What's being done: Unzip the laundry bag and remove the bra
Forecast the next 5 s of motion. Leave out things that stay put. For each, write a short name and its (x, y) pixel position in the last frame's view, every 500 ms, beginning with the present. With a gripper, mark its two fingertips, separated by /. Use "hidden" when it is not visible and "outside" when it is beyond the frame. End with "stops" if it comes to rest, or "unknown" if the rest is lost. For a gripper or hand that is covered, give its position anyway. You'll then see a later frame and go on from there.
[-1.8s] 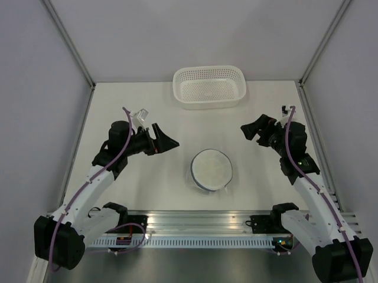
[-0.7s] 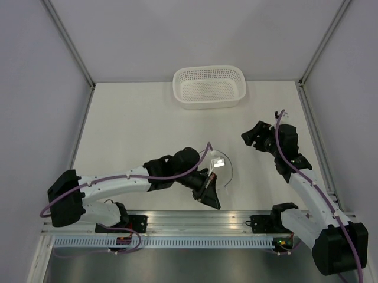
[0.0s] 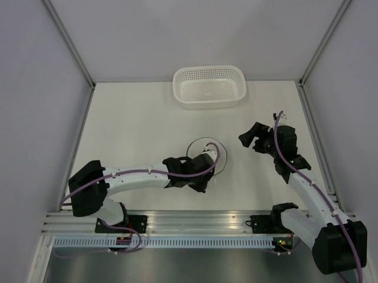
white mesh laundry bag: (207, 159) (207, 150) (208, 143) (209, 145) (209, 147) (209, 148) (209, 147) (208, 145) (213, 148) (213, 148) (210, 147)
robot's left gripper: (206, 187)/(206, 187) (192, 166)/(192, 166) (192, 148)/(192, 148) (183, 155)/(200, 158) (192, 165)/(206, 162) (202, 174)/(213, 166) (203, 157)/(207, 153) (205, 150)/(205, 150) (210, 152)/(210, 152) (210, 153)/(210, 153) (205, 151)/(205, 151)
robot's right gripper: (240, 136)/(255, 141) (235, 140)/(249, 144) (234, 143)/(247, 146) (225, 145)/(235, 147) (222, 150)/(233, 152) (222, 148)/(234, 150) (224, 150)/(235, 151) (223, 159)/(232, 158) (215, 169)/(224, 166) (215, 163)/(223, 161) (224, 160)/(224, 160)

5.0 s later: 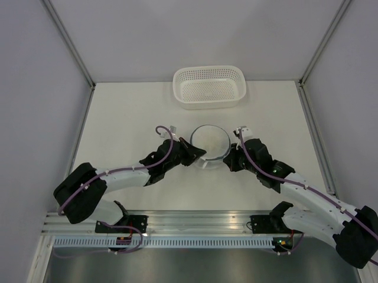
white mesh laundry bag: (210, 147) (211, 142) (212, 140) (210, 141) (209, 147) (210, 150) (209, 149) (209, 148) (209, 148) (209, 147) (215, 153)
robot's left gripper: (205, 151)/(205, 151) (202, 148)/(202, 148) (202, 139)/(202, 139) (177, 144)/(191, 141) (186, 162)/(197, 156) (193, 155)/(199, 150) (196, 152)/(197, 152) (194, 145)/(194, 145) (197, 152)/(197, 152) (178, 151)/(194, 149) (184, 165)/(197, 159)
robot's right gripper: (224, 160)/(224, 160) (229, 158)/(229, 158) (231, 154)/(231, 154) (227, 159)/(227, 159) (201, 167)/(201, 167) (198, 168)/(198, 168) (203, 170)/(203, 170) (222, 163)/(222, 163) (233, 153)/(233, 153) (230, 159)/(230, 159) (205, 171)/(205, 171)

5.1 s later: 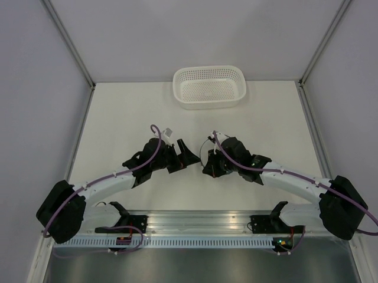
white mesh laundry bag: (216, 154) (214, 153) (209, 153) (206, 152) (207, 152) (209, 153) (201, 151) (199, 152) (200, 152) (205, 152) (209, 153)
robot's left gripper: (187, 165)/(199, 159) (199, 157)/(207, 152) (203, 153)/(203, 153) (197, 150)/(197, 150) (199, 153)/(199, 153) (194, 152)/(205, 154) (180, 160)/(195, 157) (193, 160)/(202, 156) (199, 157)/(199, 157) (192, 159)/(204, 153) (181, 152)/(194, 145)
robot's right gripper: (203, 171)/(203, 171) (203, 171)/(203, 171) (206, 172)/(206, 172) (222, 164)/(222, 164) (234, 155)/(234, 155) (236, 152)/(236, 152) (217, 168)/(217, 168) (203, 170)/(203, 170) (209, 167)/(209, 167) (224, 162)/(224, 162) (235, 162)/(235, 162)

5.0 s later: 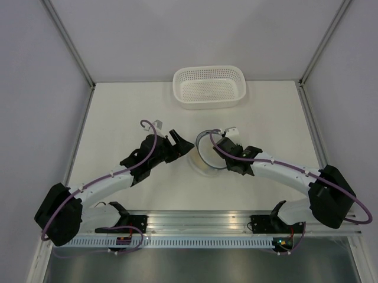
white mesh laundry bag: (209, 153) (210, 153) (210, 153) (210, 153) (212, 155) (213, 155) (215, 155) (218, 157) (217, 158) stops
robot's left gripper: (181, 152)/(193, 145) (187, 151)/(198, 146) (194, 149)/(204, 146) (201, 146)/(201, 146) (202, 145)/(202, 145) (205, 147)/(205, 147) (199, 149)/(199, 149) (196, 154)/(196, 154) (196, 157)/(196, 157) stops
robot's right gripper: (235, 162)/(235, 162) (236, 162)/(236, 162) (235, 163)/(235, 163) (225, 166)/(240, 162) (207, 158)/(226, 152) (196, 162)/(215, 154) (227, 151)/(248, 149) (229, 143)/(252, 144) (205, 157)/(221, 153) (204, 153)/(219, 150) (208, 154)/(208, 154)

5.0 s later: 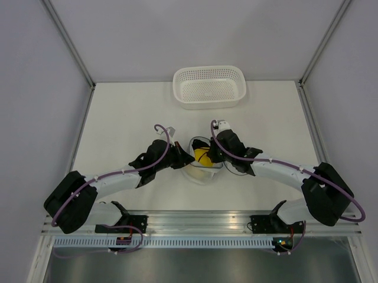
yellow bra with black straps: (204, 159) (206, 153) (211, 147) (218, 121) (219, 97) (209, 74) (208, 82) (210, 88) stops
robot's right gripper: (208, 154)/(208, 154) (210, 145)/(210, 145) (217, 128)/(217, 128) (221, 85)/(221, 85) (219, 54)/(219, 54) (208, 33)/(208, 33) (205, 67)/(205, 67) (206, 86)/(223, 86) (210, 107)/(230, 105) (205, 150)/(223, 146) (200, 155)/(214, 151)

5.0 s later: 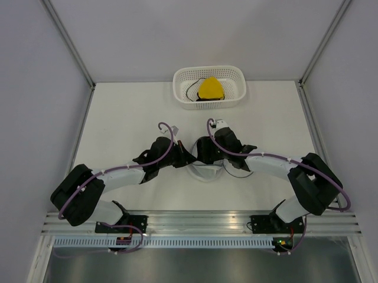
black bra: (207, 151) (205, 152) (207, 152) (206, 152) (206, 153) (210, 154) (212, 145) (219, 109) (221, 66) (222, 84) (223, 89)
robot's right gripper: (200, 154)/(214, 151) (203, 151)/(209, 149) (201, 153)/(217, 149) (198, 154)/(208, 151) (204, 154)/(204, 154) (205, 156)/(205, 156) (211, 138)/(211, 138) (219, 93)/(219, 93) (226, 46)/(226, 46) (222, 81)/(222, 81) (224, 71)/(243, 74)

